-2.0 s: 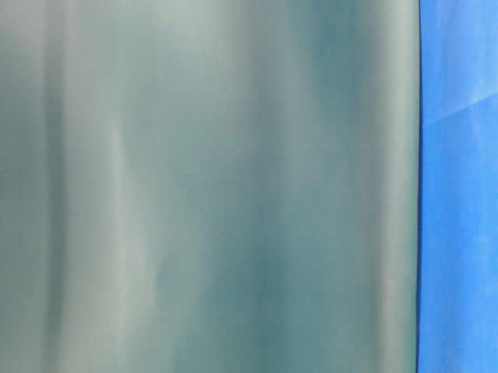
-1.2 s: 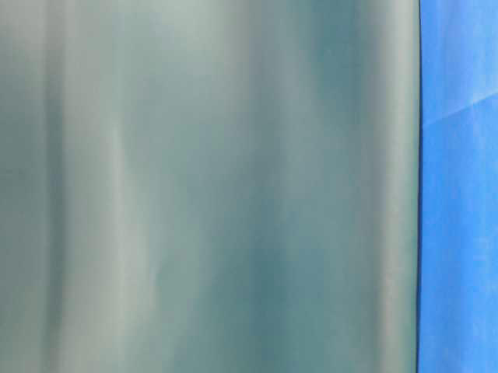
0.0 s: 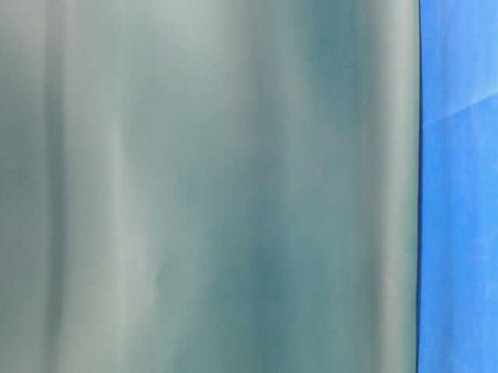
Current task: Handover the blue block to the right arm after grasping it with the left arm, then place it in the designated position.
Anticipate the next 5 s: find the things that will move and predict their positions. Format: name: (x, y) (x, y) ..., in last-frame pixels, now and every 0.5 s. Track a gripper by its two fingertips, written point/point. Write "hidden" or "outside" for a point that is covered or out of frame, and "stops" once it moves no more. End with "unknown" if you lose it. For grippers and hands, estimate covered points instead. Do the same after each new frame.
left gripper: outside (164, 294)/(186, 277) (174, 136)/(192, 145) (215, 103)/(227, 121) (275, 103)/(278, 122) (297, 120)/(296, 138) (298, 125)/(297, 142) (298, 125)/(297, 142) (297, 123)/(296, 141) (359, 119)/(356, 126) outside

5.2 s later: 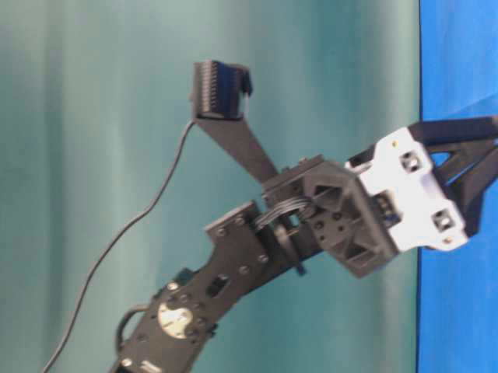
blue block: hidden hidden hidden hidden (377, 154) (344, 153) (302, 152) (260, 150) (244, 159) (203, 203) (148, 262)
left gripper: outside outside outside outside (415, 151)/(409, 155) (380, 149)/(374, 155) (335, 147)/(330, 155) (291, 144)/(286, 155) (274, 152)/(269, 162) (227, 193)/(232, 194) (162, 250)/(180, 240)

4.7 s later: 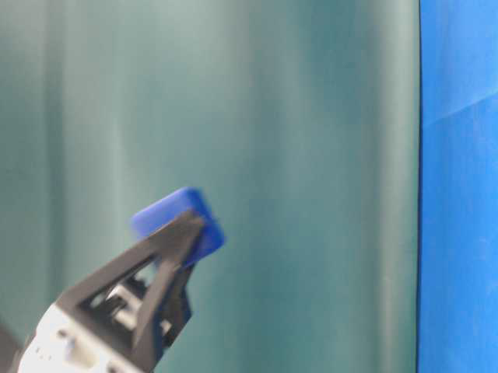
blue block: (178, 229) (127, 284) (98, 313) (96, 312) stops
left gripper: (198, 217)/(210, 213) (137, 273)/(160, 259) (102, 303)/(131, 284) (98, 301)/(129, 283) stops
right gripper: outside outside outside outside outside outside outside outside outside (67, 193)/(162, 173) (54, 272)/(152, 256)

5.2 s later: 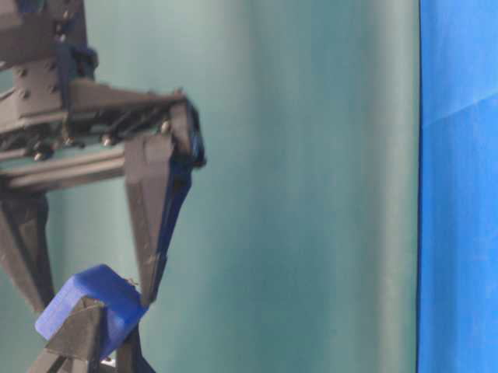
blue block: (93, 312) (92, 312) (92, 315) (93, 317) (104, 270) (92, 131) (96, 73) (101, 65) (99, 57) (106, 56) (106, 56)
left gripper: (95, 300)/(127, 283) (95, 301)/(127, 283) (87, 303)/(125, 281) (79, 304)/(123, 279) (76, 305)/(122, 279) (76, 308)/(122, 281) (77, 309)/(123, 281) (78, 309)/(123, 281) stops
right gripper: (47, 317)/(147, 304) (46, 330)/(156, 321) (48, 330)/(153, 322) (51, 330)/(151, 322) (65, 281)/(163, 271) (58, 150)/(147, 133) (63, 89)/(142, 74) (79, 72)/(130, 63) (95, 60)/(111, 54) (101, 58)/(116, 53) (101, 58)/(116, 53)

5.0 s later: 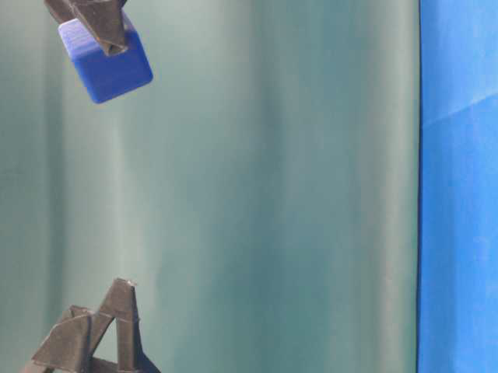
blue block: (106, 56) (106, 56) (106, 56) (139, 40) (180, 20) (227, 11) (291, 39) (328, 56) hidden hidden hidden
right gripper: (101, 58)/(116, 53) (101, 58)/(116, 53) (101, 58)/(116, 53) (130, 44)/(151, 37) (167, 27)/(194, 16) (209, 19)/(244, 5) (270, 46)/(318, 26) (305, 61)/(360, 39) outside outside outside

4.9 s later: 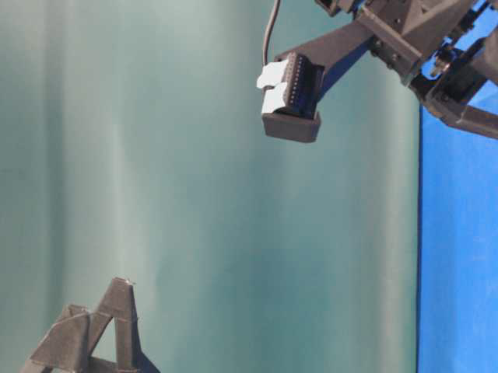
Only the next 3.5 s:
right gripper: outside outside outside outside outside (216, 44)/(212, 13) (151, 75)/(137, 53) (143, 84)/(129, 59)

